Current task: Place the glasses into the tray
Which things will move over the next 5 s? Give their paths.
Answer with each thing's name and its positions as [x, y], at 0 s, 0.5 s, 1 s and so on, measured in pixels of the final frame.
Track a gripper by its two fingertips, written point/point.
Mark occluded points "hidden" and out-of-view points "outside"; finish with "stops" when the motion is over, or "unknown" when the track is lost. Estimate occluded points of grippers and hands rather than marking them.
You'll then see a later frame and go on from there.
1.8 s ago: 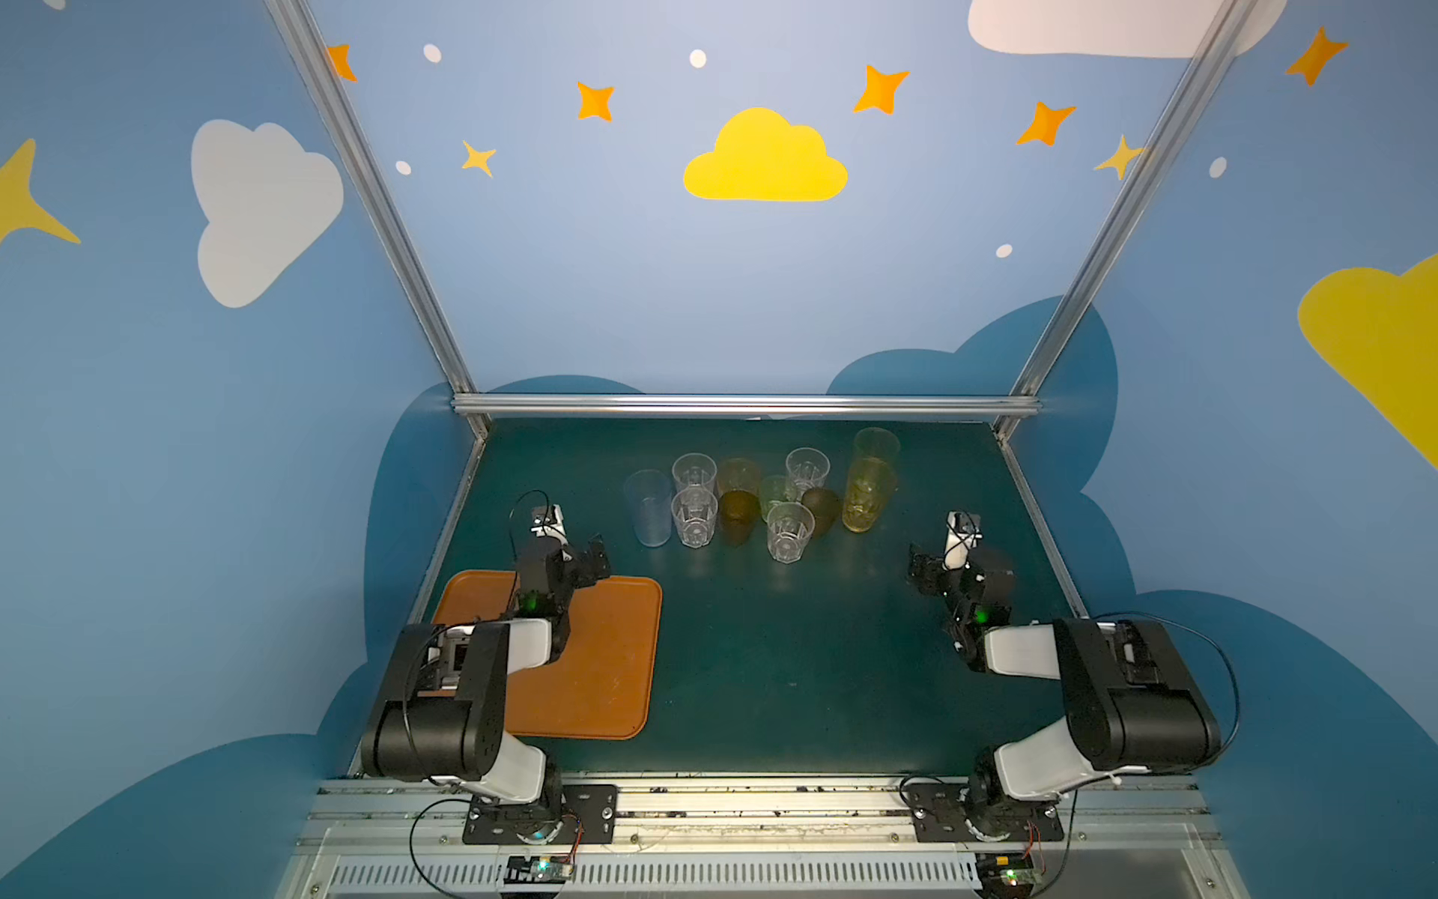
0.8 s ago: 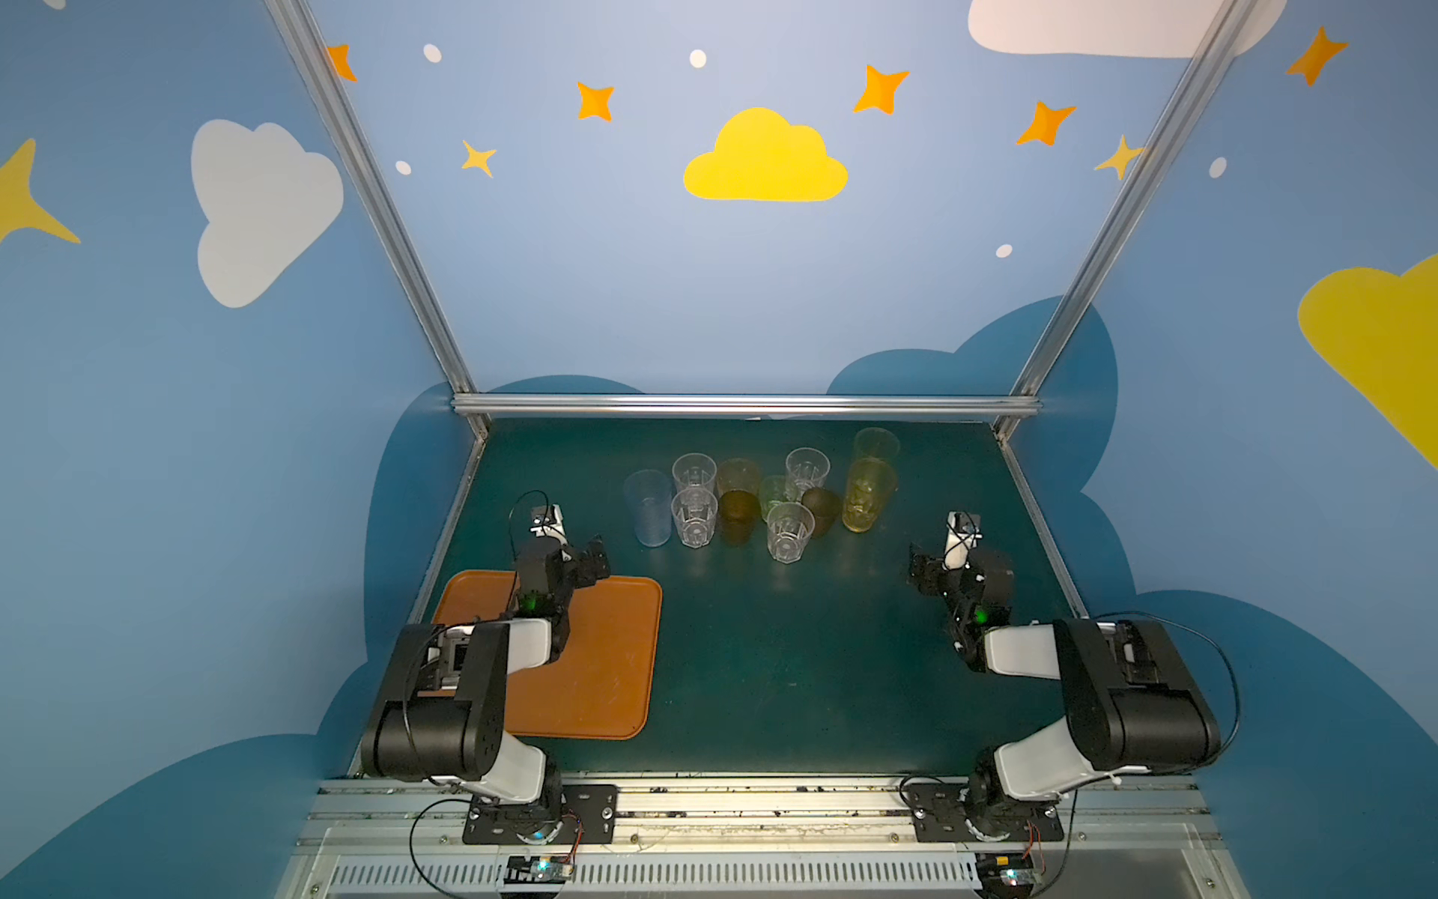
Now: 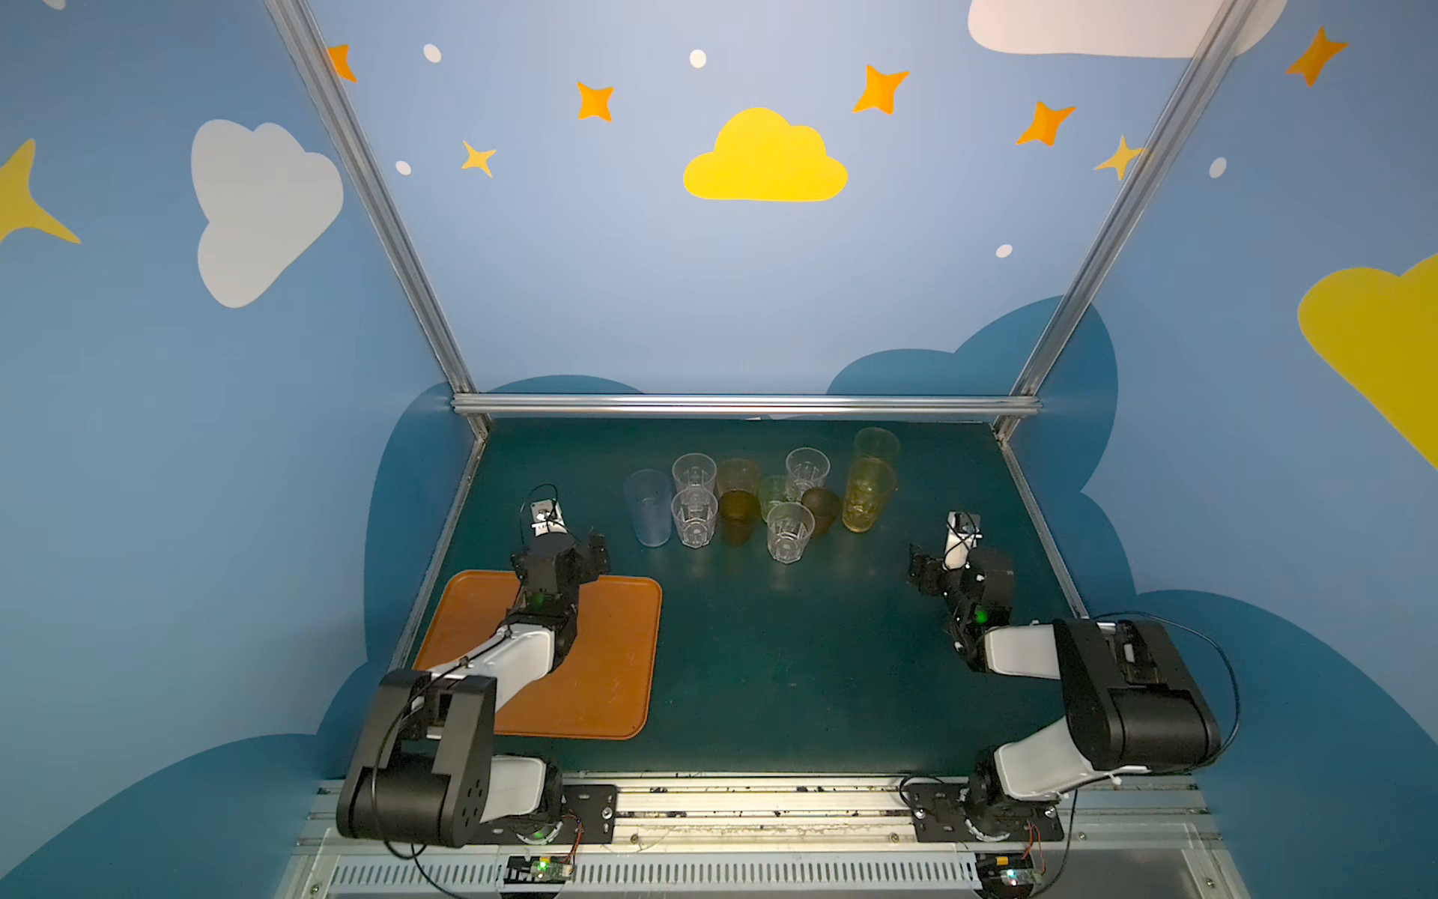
orange tray: [537, 652] [537, 652] [537, 652] [537, 652] [537, 652] [537, 652] [537, 652] [554, 650] [616, 645] [643, 643] [643, 643]
robot's left gripper: [536, 539]/[592, 531] [531, 542]/[591, 529] [574, 563]/[637, 557] [624, 621]/[669, 622] [633, 643]/[663, 640] [643, 649]/[665, 647] [652, 654]/[664, 653] [669, 643]/[682, 642] [746, 630]/[759, 633] [723, 622]/[776, 632] [662, 611]/[717, 607]
robot's right gripper: [914, 545]/[960, 547] [942, 519]/[991, 530] [942, 533]/[987, 556] [895, 558]/[926, 585] [894, 564]/[921, 594] [886, 568]/[913, 600] [883, 567]/[909, 599] [882, 570]/[908, 602] [884, 582]/[910, 614] [866, 606]/[898, 633] [810, 614]/[841, 633]

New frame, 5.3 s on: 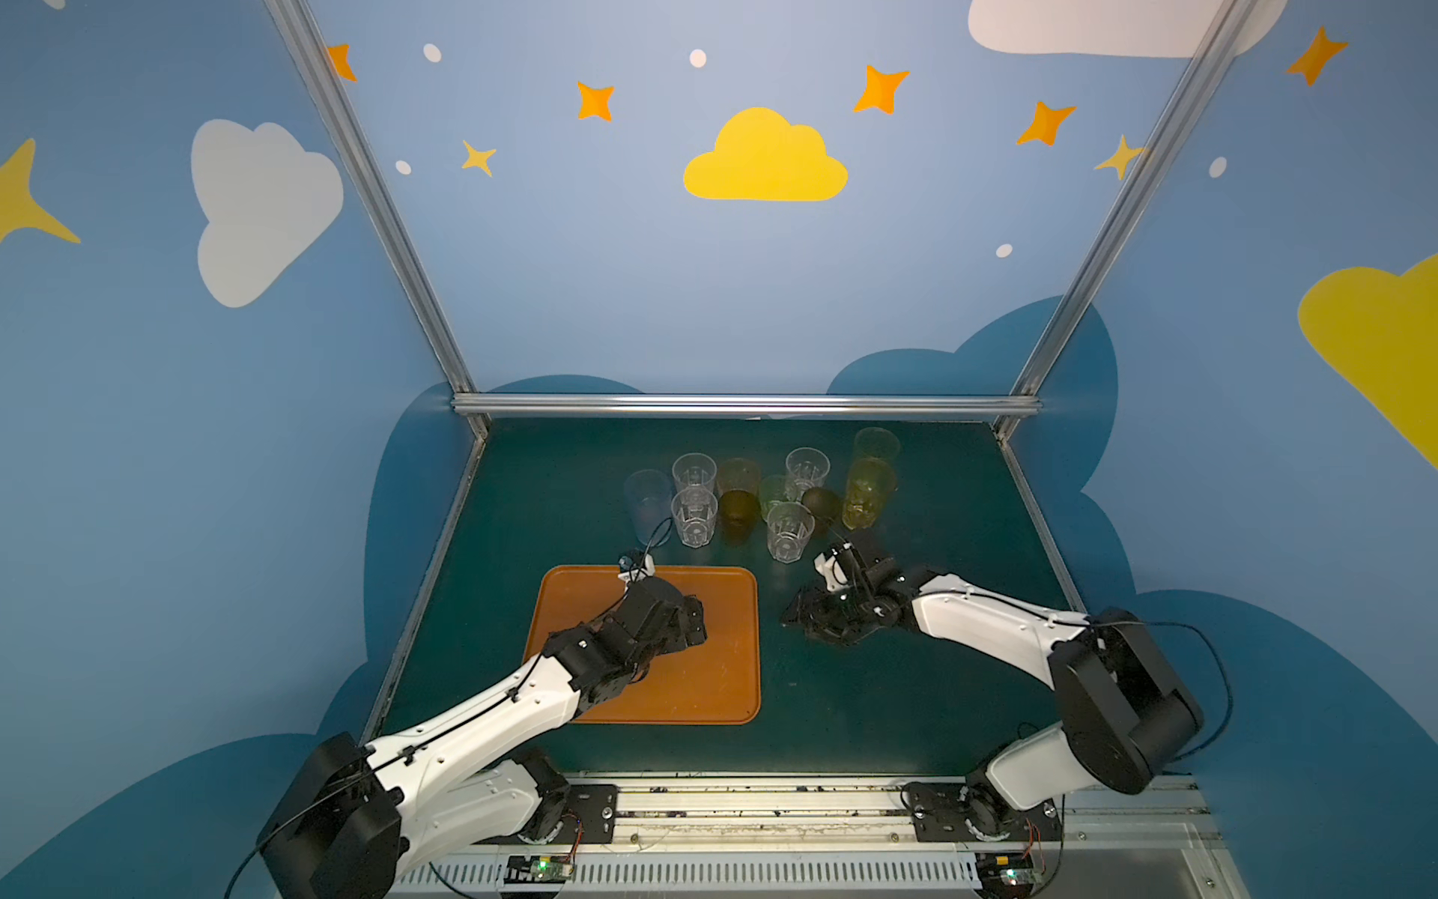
orange tray: [643, 643] [643, 643] [643, 643] [643, 643] [643, 643] [659, 644] [684, 645] [718, 645] [746, 643] [757, 641] [757, 641]
robot's left gripper: [645, 614]/[700, 608] [629, 616]/[684, 607] [619, 619]/[673, 608] [616, 623]/[670, 611] [614, 622]/[668, 610] [615, 624]/[669, 612] [615, 625]/[669, 612] [621, 623]/[674, 611] [620, 620]/[673, 608] [615, 608]/[668, 593] [622, 578]/[676, 562]
robot's right gripper: [781, 619]/[803, 631] [752, 620]/[770, 629] [748, 625]/[761, 631] [747, 624]/[757, 627] [753, 626]/[759, 627] [759, 626]/[762, 628] [787, 633]/[791, 634] [831, 637]/[833, 638] [857, 632]/[859, 633] [868, 629]/[875, 630] [858, 598]/[897, 609]

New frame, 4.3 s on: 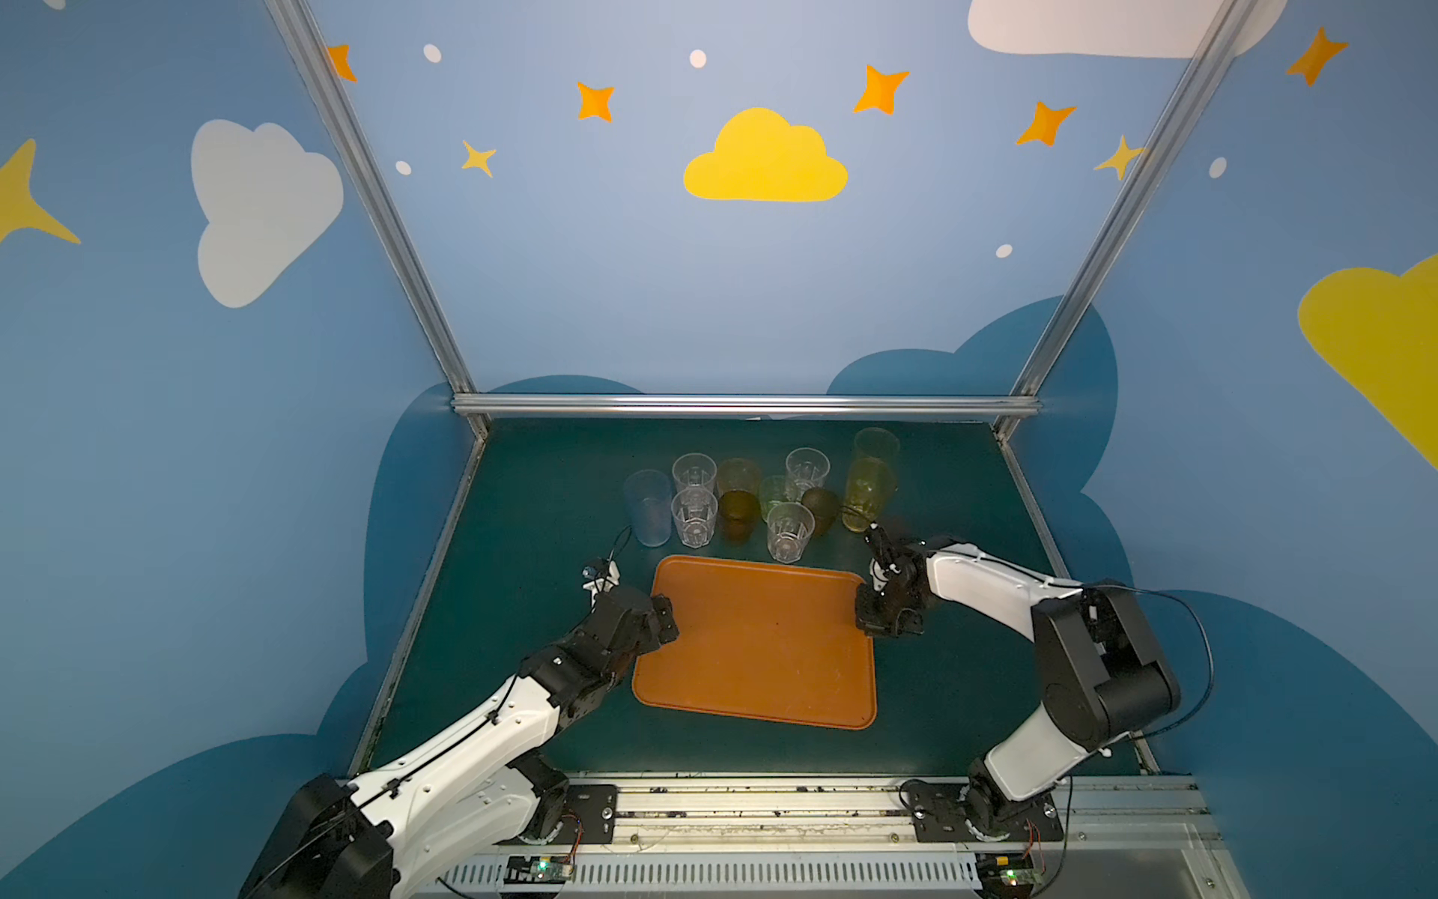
robot's left gripper: [615, 617]/[669, 603] [617, 588]/[671, 573] [640, 556]/[693, 541] [672, 532]/[709, 522] [697, 516]/[726, 510] [698, 506]/[725, 510] [699, 515]/[723, 522] stops
robot's right gripper: [869, 631]/[870, 631] [857, 609]/[890, 617] [866, 605]/[906, 617] stops

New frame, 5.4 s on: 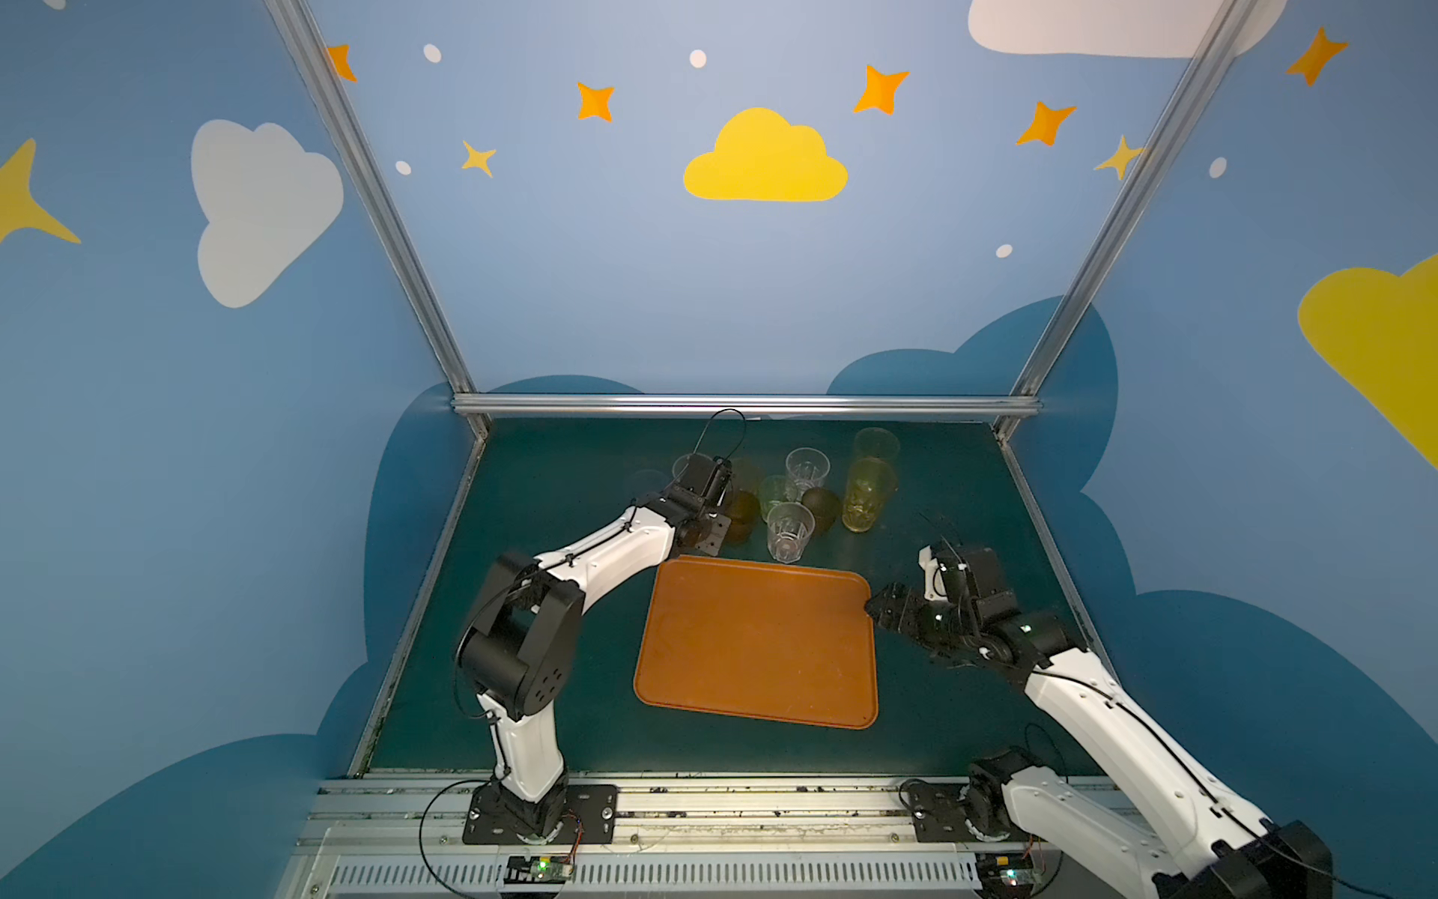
robot's left gripper: [694, 515]/[715, 526] [696, 521]/[714, 532] [699, 523]/[710, 530] [705, 527]/[708, 530] [709, 530]/[710, 531] [711, 534]/[712, 535] [706, 533]/[707, 533] [710, 537]/[711, 537] [699, 548]/[700, 548] [697, 610]/[698, 610] [692, 656]/[692, 657]

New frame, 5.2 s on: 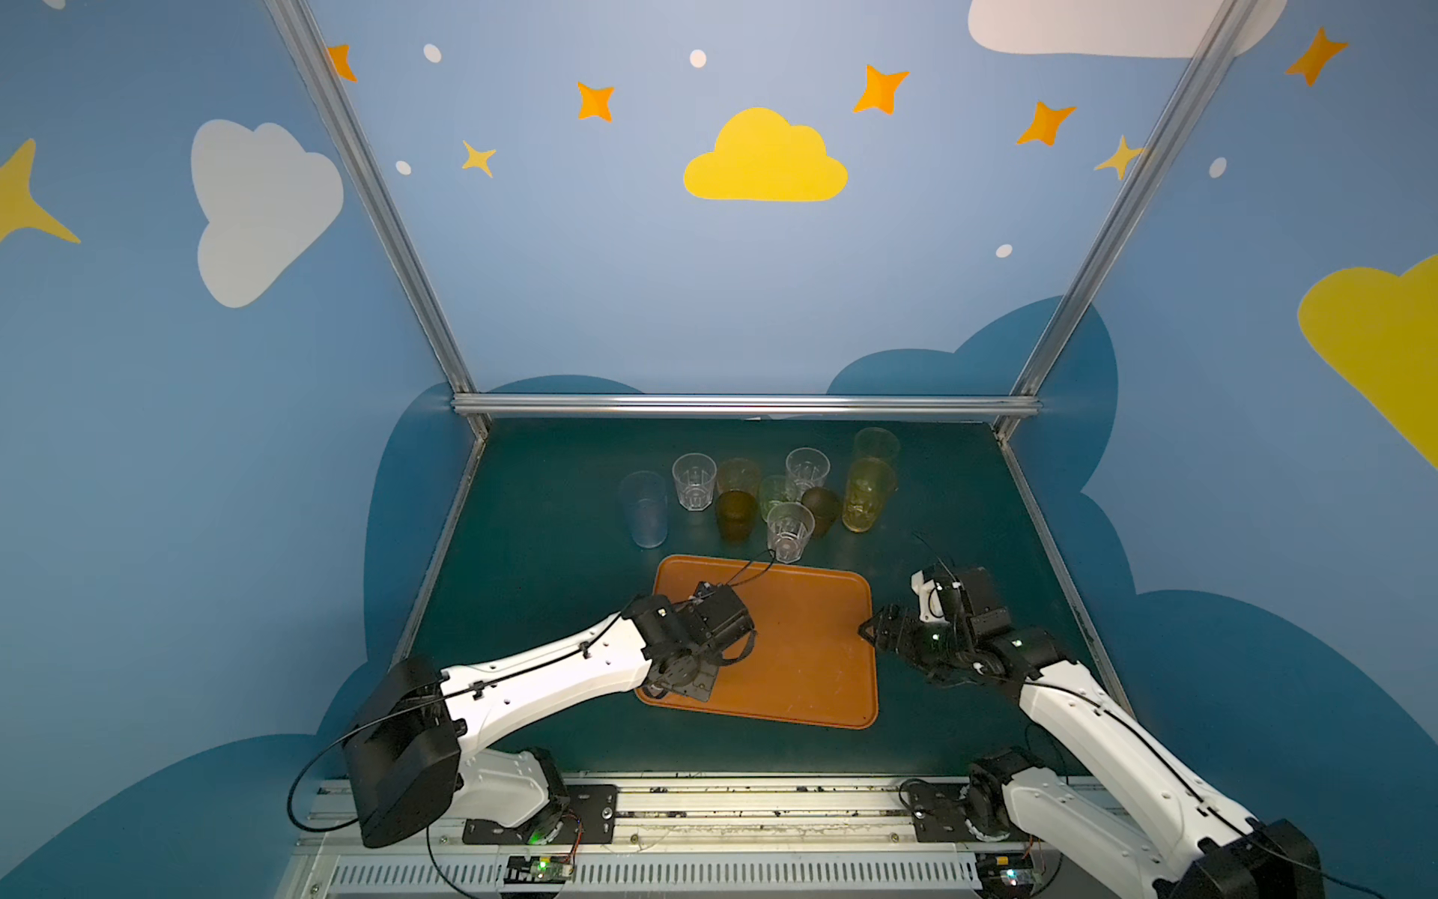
robot's left gripper: [687, 670]/[687, 670] [673, 659]/[708, 675] [669, 619]/[727, 635] [669, 576]/[725, 576] [672, 575]/[726, 575] [685, 571]/[736, 577] stops
robot's right gripper: [862, 629]/[897, 648] [861, 627]/[895, 648] [860, 623]/[893, 645] [837, 559]/[866, 584] [823, 528]/[841, 546] [810, 517]/[822, 528] [805, 525]/[814, 532] [800, 531]/[807, 537] [797, 533]/[805, 539] [799, 533]/[809, 540] [799, 527]/[816, 538]

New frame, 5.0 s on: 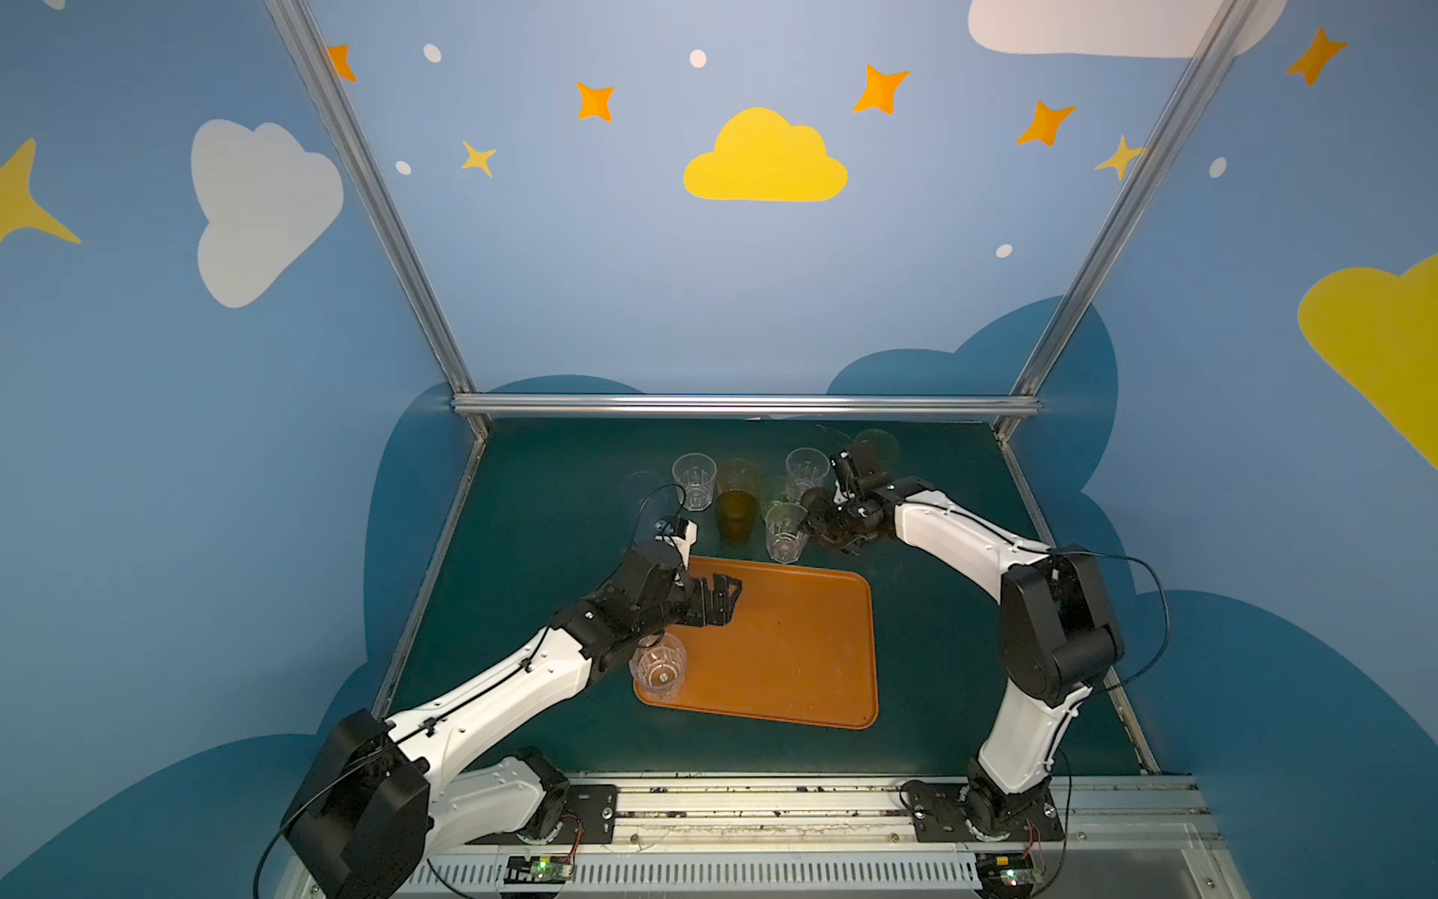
clear faceted glass: [786, 530] [786, 530] [786, 530] [780, 530] [777, 530] [777, 530] [775, 530] [779, 530] [773, 553] [733, 572] [705, 596]
robot's left gripper: [689, 576]/[739, 585] [690, 576]/[740, 585] [690, 576]/[740, 585] [689, 576]/[739, 585] [689, 576]/[739, 585] [689, 576]/[739, 586] [689, 576]/[739, 586] [682, 577]/[733, 585] [660, 574]/[714, 574] [611, 588]/[668, 580] [612, 594]/[668, 584]
robot's right gripper: [799, 527]/[816, 538] [797, 528]/[814, 537] [796, 533]/[808, 539] [795, 536]/[800, 538] [795, 537]/[799, 539] [797, 540]/[798, 541] [798, 542]/[798, 542] [806, 537]/[806, 537] [800, 558]/[800, 558] [760, 572]/[760, 572] [729, 594]/[730, 594]

